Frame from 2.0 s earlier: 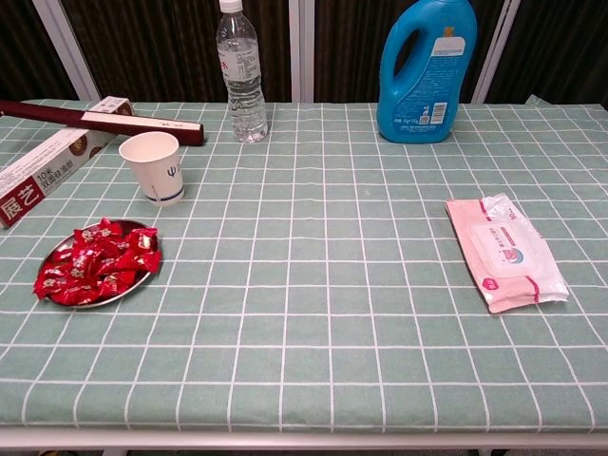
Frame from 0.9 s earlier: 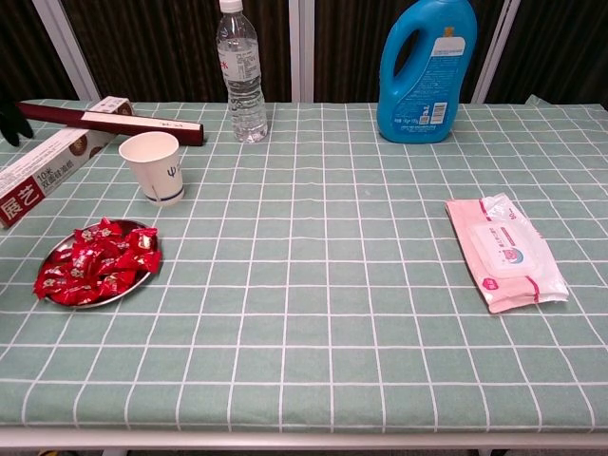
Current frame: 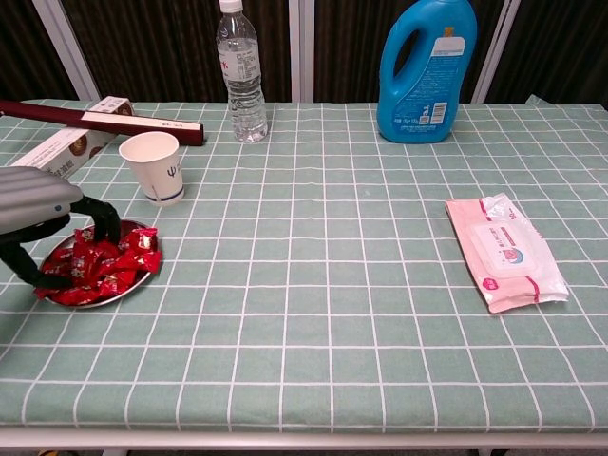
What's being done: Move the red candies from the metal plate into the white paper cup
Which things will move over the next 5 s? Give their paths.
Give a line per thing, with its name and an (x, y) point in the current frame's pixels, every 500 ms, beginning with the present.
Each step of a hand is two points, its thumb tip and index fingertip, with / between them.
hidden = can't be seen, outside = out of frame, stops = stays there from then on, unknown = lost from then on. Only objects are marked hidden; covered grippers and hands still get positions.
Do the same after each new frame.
red wrapped candy: (85, 258) (89, 257) (116, 183) (162, 128) (160, 130) (238, 236) (233, 237) (233, 236) (235, 238) (231, 227) (183, 130)
left robot hand: (71, 283)/(114, 241) (85, 272)/(107, 250) (120, 196)/(132, 178) (168, 142)/(174, 121) (156, 139)/(166, 127) (140, 116)/(163, 86) (140, 172)/(173, 143) (197, 245)/(221, 219) (216, 253)/(234, 229) (215, 233)/(225, 222) (170, 140)/(176, 125)

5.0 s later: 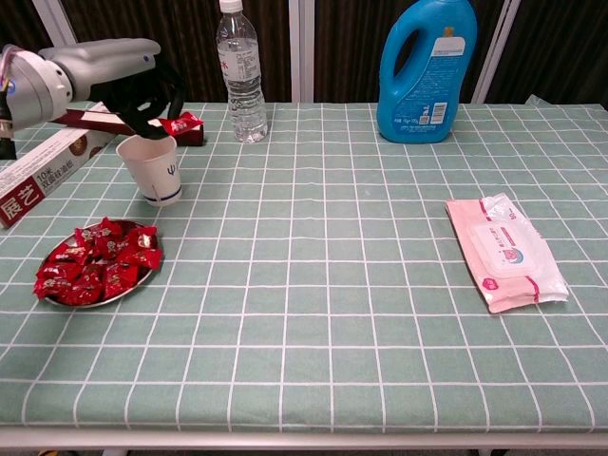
red wrapped candy: (141, 257) (141, 257) (141, 257) (142, 256) (143, 256) (142, 256) (136, 246) (140, 139) (159, 148) hidden hidden
red wrapped candy: (95, 272) (95, 272) (95, 272) (94, 273) (89, 276) (85, 276) stops
left robot hand: (167, 133)/(173, 118) (146, 135)/(158, 123) (125, 143)/(146, 126) (124, 224)/(147, 203) (133, 265)/(155, 246) (131, 267)/(152, 246) (123, 253)/(132, 237) (135, 144)/(140, 128) (134, 143)/(147, 127) (86, 166)/(105, 140) (92, 243)/(106, 218)

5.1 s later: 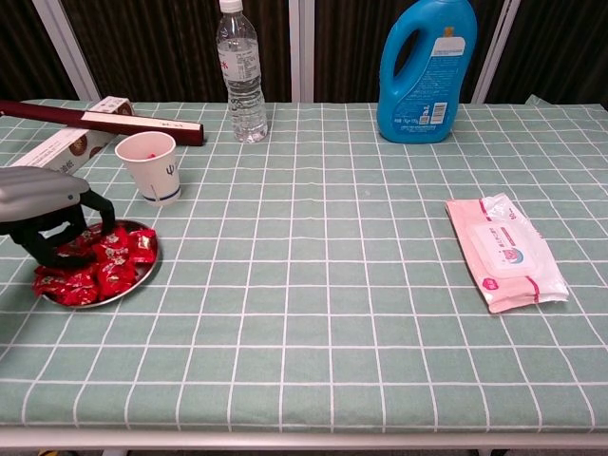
red wrapped candy: (113, 251) (124, 252) (132, 258) (131, 261) (118, 176) (143, 137) (152, 161) stops
red wrapped candy: (142, 246) (148, 251) (153, 255) (151, 255) (148, 254) (148, 254) (148, 254) (148, 254) (145, 252) (136, 253) (123, 254)
red wrapped candy: (84, 242) (88, 245) (91, 244) (91, 245) (93, 246) (93, 246) (93, 246) (94, 247) (96, 245) (97, 242) (96, 239)
red wrapped candy: (107, 236) (109, 232) (115, 230) (115, 230) (115, 230) (115, 230) (115, 230) (116, 230) (120, 231) stops
left robot hand: (93, 258)/(106, 234) (102, 261)/(127, 234) (110, 269)/(139, 239) (105, 270)/(122, 251) (101, 180)/(106, 171) (121, 135)/(132, 122) (113, 128)/(139, 107) (120, 224)/(147, 196) (126, 268)/(151, 238) (122, 270)/(143, 242) (112, 270)/(130, 247)

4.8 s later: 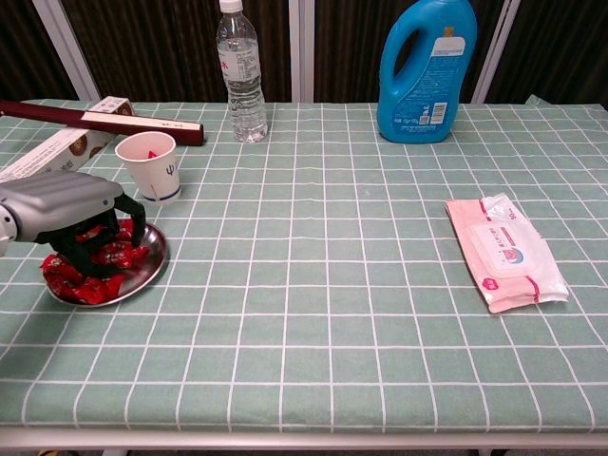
red wrapped candy: (128, 256) (116, 252) (119, 227) (144, 141) (150, 132) (142, 133) (149, 159) stops
red wrapped candy: (82, 267) (82, 265) (83, 264) (86, 263) (86, 263) (86, 263) (86, 263) (86, 263) (86, 263) (89, 262) (105, 262)
red wrapped candy: (122, 230) (128, 231) (134, 234) (136, 239) stops
left robot hand: (114, 272)/(135, 245) (109, 268)/(124, 251) (118, 239)/(127, 226) (149, 154)/(156, 140) (154, 142)/(161, 130) (149, 142)/(160, 138) (149, 146)/(173, 123) (113, 123)/(134, 78) (55, 246)/(78, 219) (67, 266)/(89, 239) (95, 273)/(120, 247)

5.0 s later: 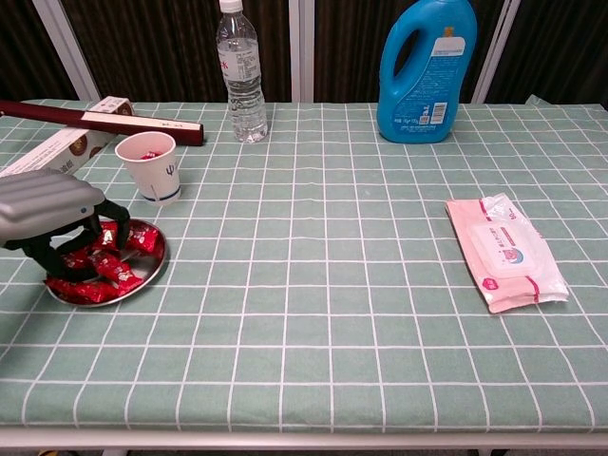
red wrapped candy: (105, 262) (107, 241) (114, 165) (137, 133) (144, 157) stops
red wrapped candy: (106, 236) (104, 239) (103, 246) (103, 246) (103, 246) (103, 246) (103, 247) (103, 250) (110, 210) (140, 134) (147, 141)
left robot hand: (95, 273)/(120, 247) (96, 250)/(115, 228) (106, 175)/(119, 158) (132, 142)/(143, 124) (126, 145)/(151, 112) (81, 213)/(105, 187) (84, 256)/(112, 230) (91, 262)/(113, 238) (107, 224)/(120, 207) (139, 148)/(148, 137) (133, 143)/(154, 118)

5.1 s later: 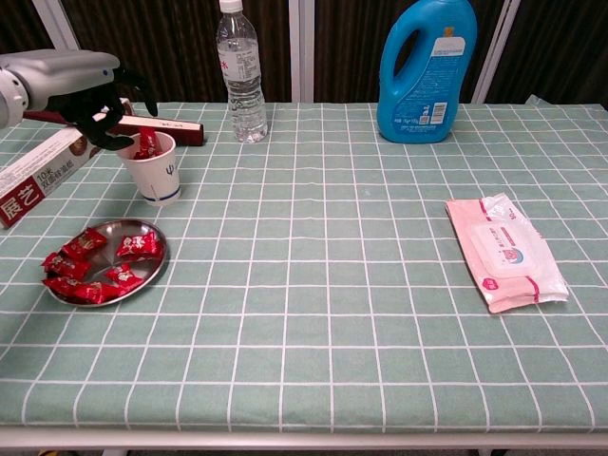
red wrapped candy: (139, 245) (139, 245) (137, 245) (128, 251) (123, 252) (120, 252) (117, 247) (125, 190) (141, 130) (142, 148) (141, 149)
left robot hand: (132, 142)/(155, 114) (113, 216)/(136, 188) (123, 264)/(147, 235) (124, 268)/(147, 241) (121, 267)/(143, 238) (116, 268)/(136, 240) (112, 261)/(126, 238) (122, 200)/(131, 183) (137, 135)/(146, 118) (110, 162)/(126, 142) (41, 200)/(61, 175)

